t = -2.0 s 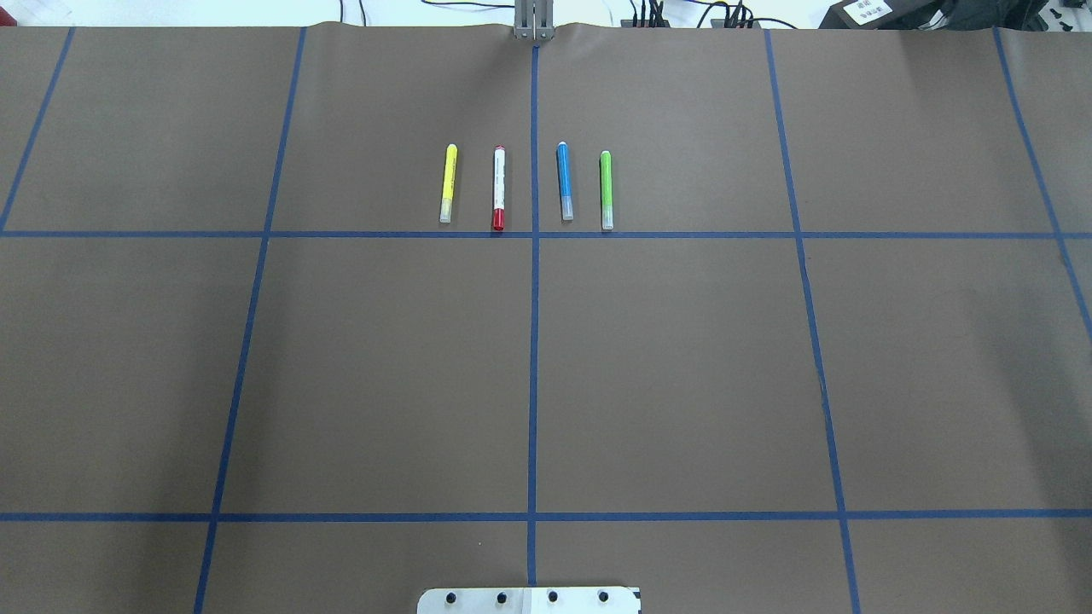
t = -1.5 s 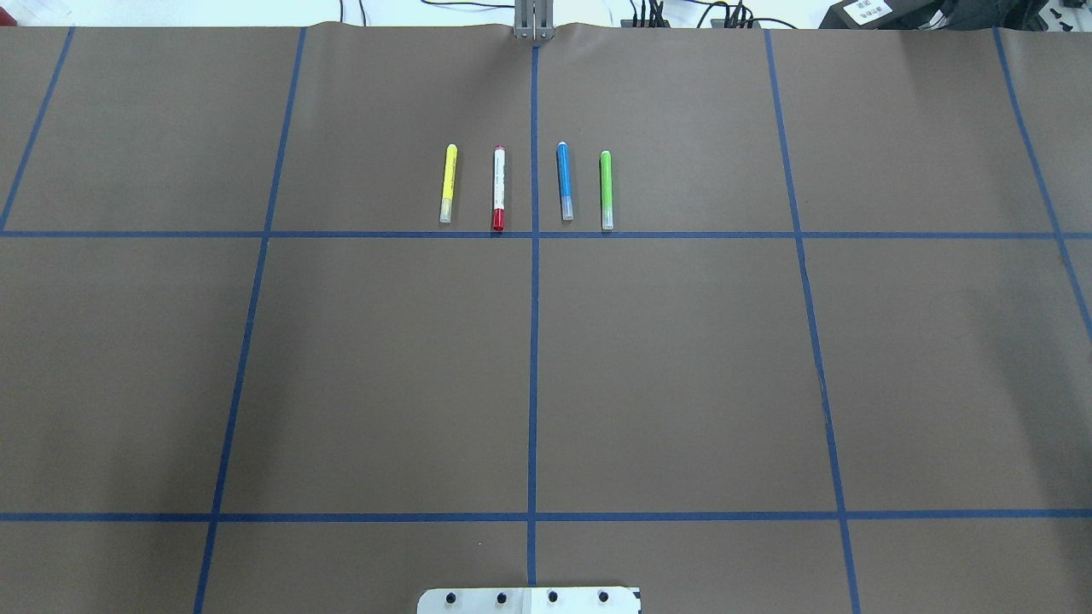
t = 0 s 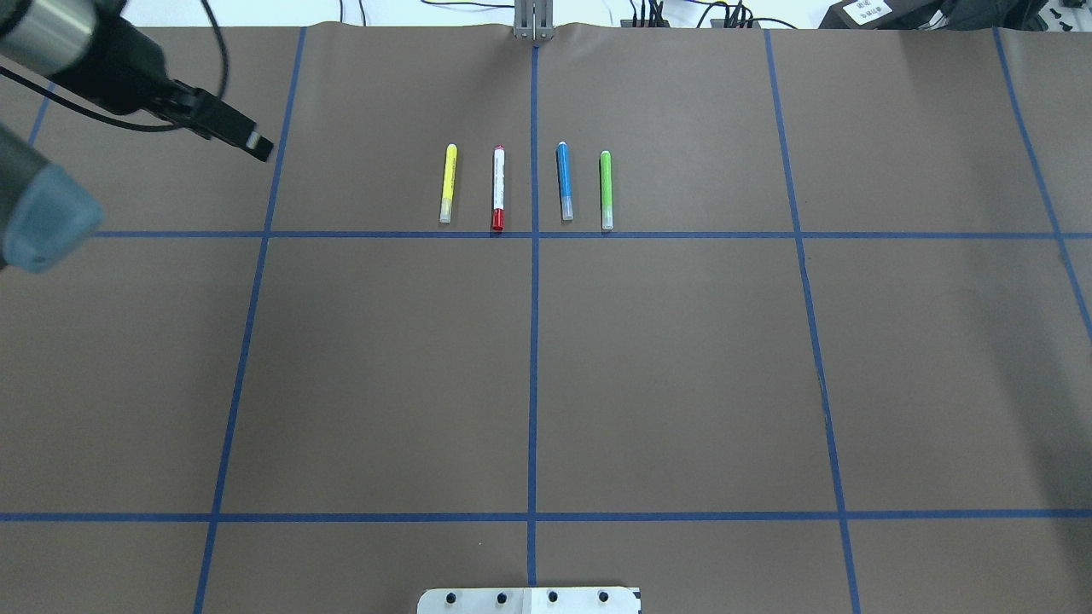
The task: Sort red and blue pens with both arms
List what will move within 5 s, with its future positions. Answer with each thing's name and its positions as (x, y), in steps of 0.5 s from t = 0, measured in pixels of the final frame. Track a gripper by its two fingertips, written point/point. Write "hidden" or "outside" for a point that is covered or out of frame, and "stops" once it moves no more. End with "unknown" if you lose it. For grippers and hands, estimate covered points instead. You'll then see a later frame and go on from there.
white pen with red cap: (498, 189) (498, 189) (498, 189) (498, 189) (498, 189) (498, 189) (503, 189) (507, 188) (511, 184) (522, 161) (474, 157)
left gripper: (266, 157)/(206, 136) (379, 161)/(316, 147) (486, 166)/(420, 159) (526, 185)/(460, 179) (527, 206)/(478, 201) (521, 222)/(484, 219) (517, 229)/(492, 225) (513, 226)/(496, 223) (514, 221)/(498, 218) (517, 205)/(502, 202) (467, 208)/(452, 203)

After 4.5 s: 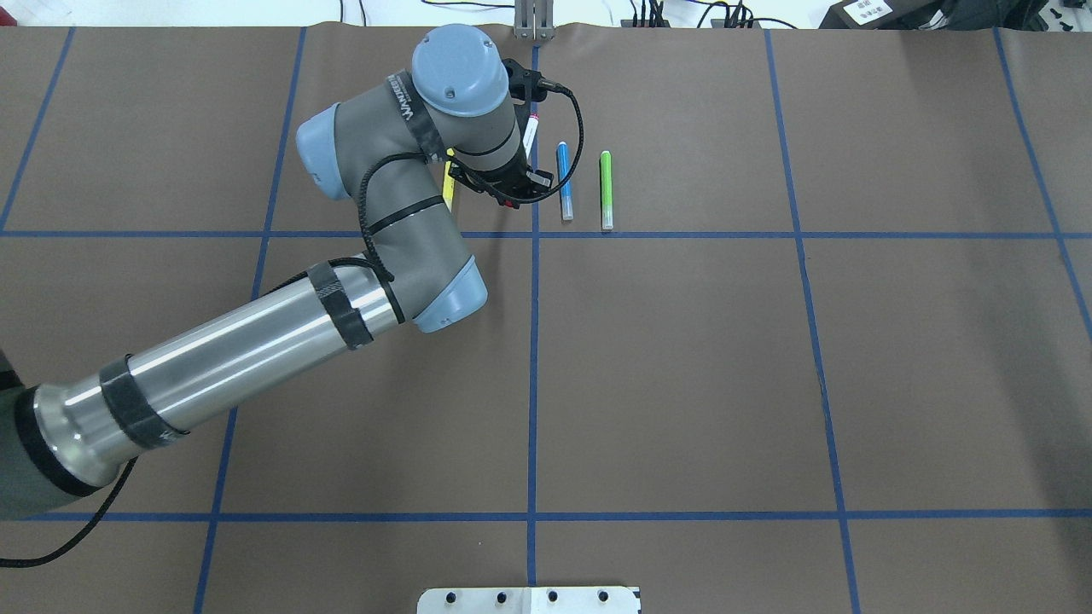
white pen with red cap: (522, 160) (473, 156) (354, 115) (185, 60) hidden hidden hidden hidden hidden hidden hidden
left gripper: (517, 205)/(502, 201) (466, 208)/(450, 202) (336, 177)/(323, 168) (162, 131)/(150, 120) outside outside outside outside outside outside outside

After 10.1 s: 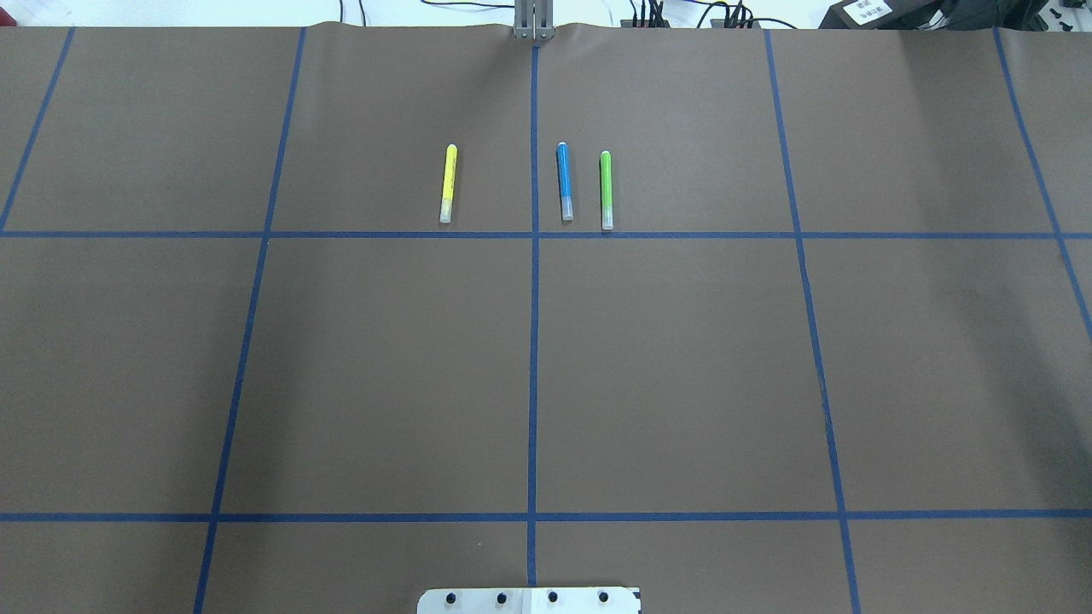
right gripper: outside (1031, 211)/(1090, 211) (846, 183)/(912, 192) (680, 172)/(747, 188) (579, 178)/(646, 191) (543, 188)/(607, 194) (544, 201)/(589, 206) (554, 214)/(584, 217) stops

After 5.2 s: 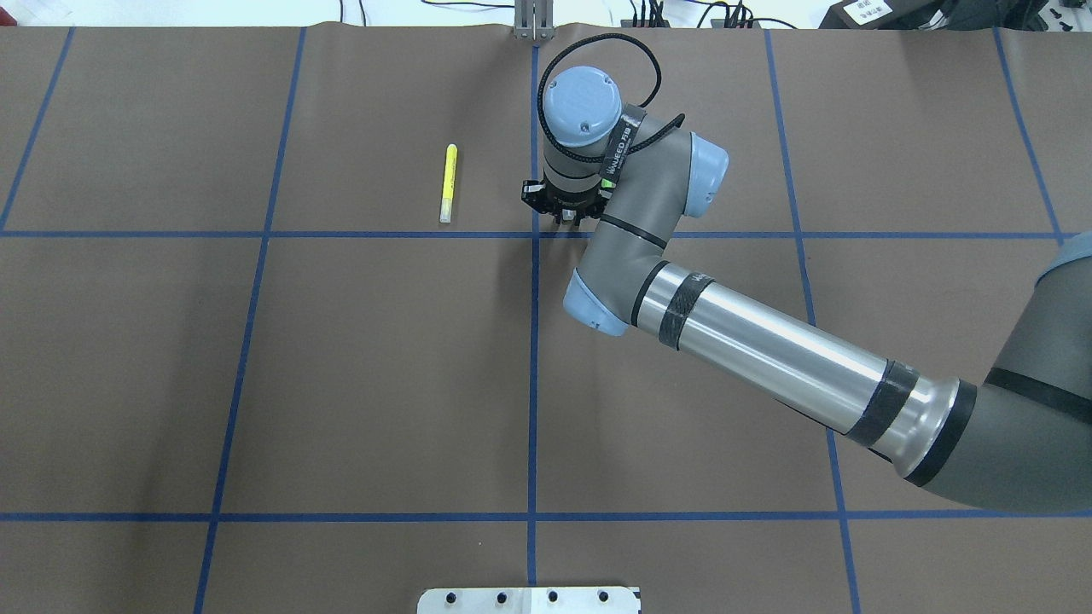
blue pen: (565, 181) (557, 171) (545, 143) (596, 99) (755, 84) (947, 86) hidden hidden hidden hidden hidden
right gripper: (558, 220)/(577, 223) (548, 210)/(565, 213) (535, 185)/(552, 187) (586, 146)/(602, 149) (754, 135)/(772, 136) (964, 140)/(983, 137) outside outside outside outside outside

